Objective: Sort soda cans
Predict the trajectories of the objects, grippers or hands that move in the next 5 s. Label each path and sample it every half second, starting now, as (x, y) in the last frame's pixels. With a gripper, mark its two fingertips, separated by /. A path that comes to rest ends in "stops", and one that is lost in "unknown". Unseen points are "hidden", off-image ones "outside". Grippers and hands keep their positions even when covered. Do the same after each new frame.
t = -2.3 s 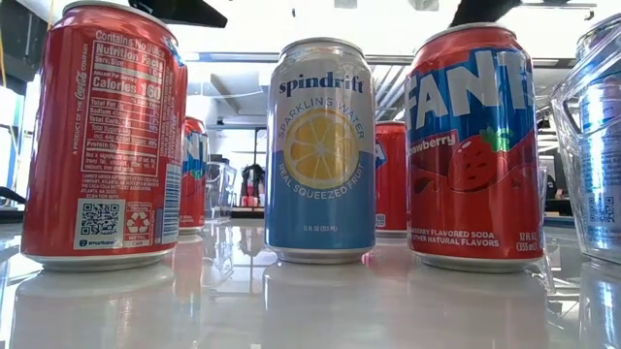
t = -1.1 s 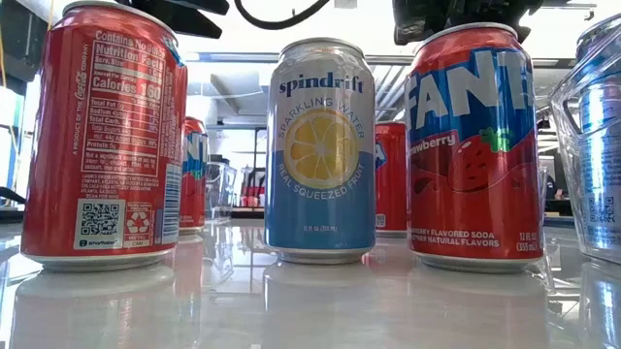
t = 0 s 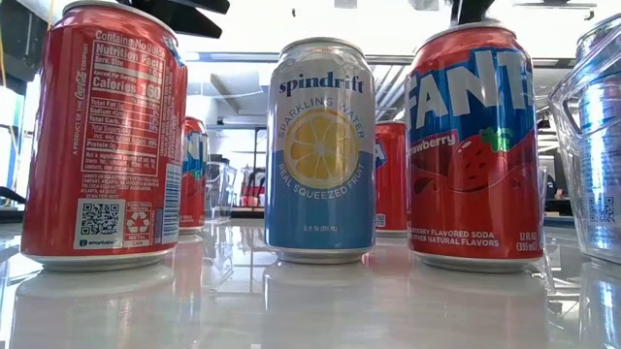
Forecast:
robot's left gripper: (222, 31)/(229, 7) (222, 31)/(229, 7) (226, 37)/(236, 16) (229, 42)/(239, 18) (228, 43)/(239, 17) (228, 43)/(239, 18) (229, 42)/(239, 18) (227, 40)/(236, 14) (230, 43)/(240, 21) stops
robot's right gripper: (459, 33)/(452, 47) (418, 69)/(427, 70) (416, 141)/(427, 143) (409, 164)/(419, 165) (408, 167)/(418, 168) (406, 167)/(418, 168) (404, 156)/(417, 158) (407, 89)/(404, 100) (420, 134)/(416, 138) (419, 151)/(416, 158) (430, 154)/(426, 158)

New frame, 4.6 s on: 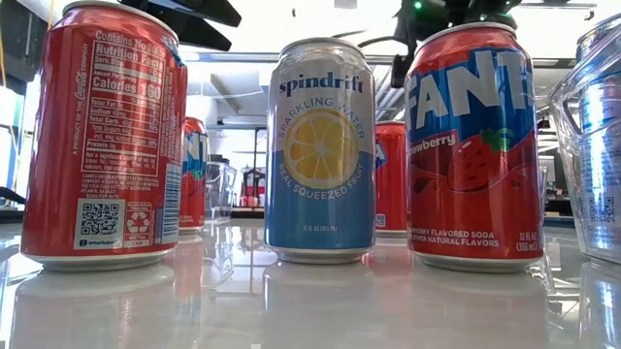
robot's left gripper: (231, 45)/(241, 22) (231, 45)/(241, 22) (230, 43)/(237, 18) (230, 44)/(238, 19) (231, 43)/(239, 19) (230, 43)/(239, 19) (230, 44)/(243, 21) (165, 86)/(184, 84) (153, 130)/(173, 132) (151, 166)/(172, 166) (179, 153)/(195, 144)
robot's right gripper: (418, 158)/(415, 163) (425, 137)/(422, 142) (419, 84)/(427, 85) (423, 143)/(433, 146) (416, 161)/(426, 164) (408, 159)/(421, 165) (411, 91)/(425, 99) (401, 51)/(409, 65) (397, 54)/(404, 64) (397, 52)/(406, 61) (410, 17)/(415, 36)

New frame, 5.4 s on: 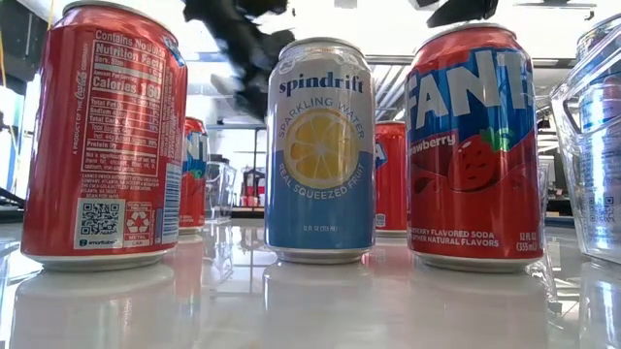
robot's left gripper: (287, 133)/(302, 122) (340, 165)/(357, 160) (324, 143)/(338, 134) (235, 102)/(248, 99) (197, 137)/(216, 122) (198, 138)/(216, 121) (204, 130)/(223, 110) stops
robot's right gripper: (419, 4)/(425, 25) (451, 52)/(460, 65) (419, 77)/(426, 82) (332, 117)/(341, 123) (332, 163)/(343, 164) (351, 117)/(359, 123) (449, 94)/(466, 93) (449, 155)/(468, 155) (442, 175)/(460, 173) (432, 153)/(456, 153) (392, 50)/(391, 75)

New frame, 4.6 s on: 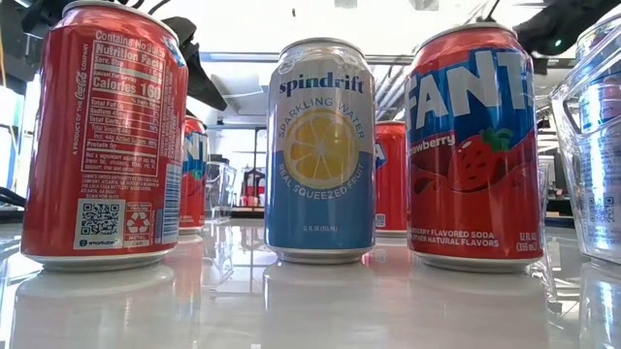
white and blue Spindrift can: (321, 151) (321, 151) (321, 151) (321, 152) (318, 150) (315, 131) hidden hidden hidden hidden hidden
robot's right gripper: (430, 141)/(454, 142) (389, 24)/(380, 57) outside/(340, 44) (324, 27)/(290, 83) (332, 74)/(296, 119) (326, 77)/(301, 105) outside (461, 81)/(474, 82) (455, 136)/(472, 136) (446, 163)/(463, 163) (443, 166)/(465, 167)

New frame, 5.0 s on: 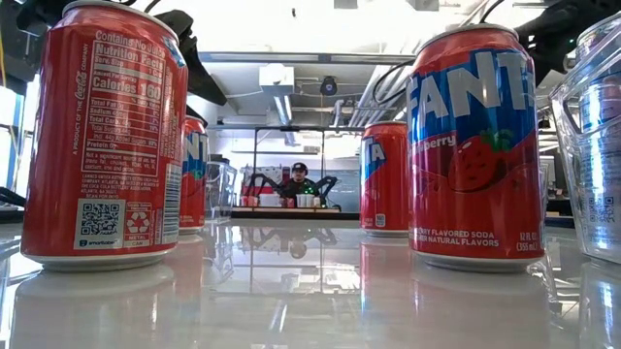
red Fanta can: (177, 175) (177, 175) (177, 175) (177, 175) (177, 175) (177, 175) (182, 175) (207, 139) (227, 93) (219, 113) (209, 169)
robot's left gripper: (207, 125)/(225, 103) (207, 125)/(225, 103) (207, 119)/(223, 100) outside (149, 68)/(116, 33) (151, 135)/(147, 116) (188, 148)/(196, 137) (211, 155)/(218, 144) (245, 48)/(259, 35) (214, 111)/(231, 107) (211, 160)/(229, 156)
robot's right gripper: (443, 166)/(465, 167) (432, 122)/(454, 127) (415, 63)/(424, 85) (420, 10)/(418, 46) (422, 12)/(420, 47) (422, 12)/(420, 48) (422, 12)/(420, 49) (423, 16)/(421, 51) (423, 16)/(421, 51) (423, 17)/(421, 53) (421, 23)/(422, 56)

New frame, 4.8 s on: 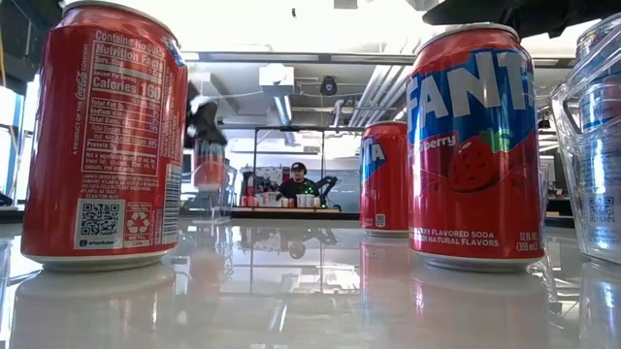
red Fanta can: (209, 166) (210, 174) (211, 182) (212, 188) (212, 188) (212, 188) (212, 188) (212, 188) (212, 188) (212, 188) hidden
red Fanta can: (107, 139) (107, 139) (107, 139) (107, 139) (107, 139) (107, 139) (108, 139) (125, 142) (150, 147) (159, 149) (181, 152)
robot's left gripper: (207, 151)/(224, 146) (212, 175)/(231, 173) (211, 171)/(231, 172) (213, 131)/(231, 128) (227, 53)/(213, 23) outside outside (155, 71)/(67, 44) (131, 81)/(111, 59) (197, 56)/(167, 2) (206, 80)/(160, 28)
robot's right gripper: (422, 20)/(422, 54) (421, 25)/(423, 58) (421, 30)/(424, 62) (421, 30)/(424, 63) (420, 31)/(425, 63) (420, 30)/(425, 64) (420, 30)/(425, 64) (421, 31)/(425, 64) (421, 33)/(425, 65) (422, 37)/(426, 68) (424, 46)/(428, 76)

